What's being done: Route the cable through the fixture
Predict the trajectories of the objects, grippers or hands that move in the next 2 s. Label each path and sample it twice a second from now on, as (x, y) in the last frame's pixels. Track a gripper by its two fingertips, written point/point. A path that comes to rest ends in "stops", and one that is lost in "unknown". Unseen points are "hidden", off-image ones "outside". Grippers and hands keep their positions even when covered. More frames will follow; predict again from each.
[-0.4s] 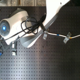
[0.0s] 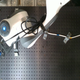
robot's right gripper: (19, 35)/(20, 34) (19, 37)/(19, 36) (19, 36)/(19, 35) (18, 37)/(18, 36) (18, 38)/(18, 37)

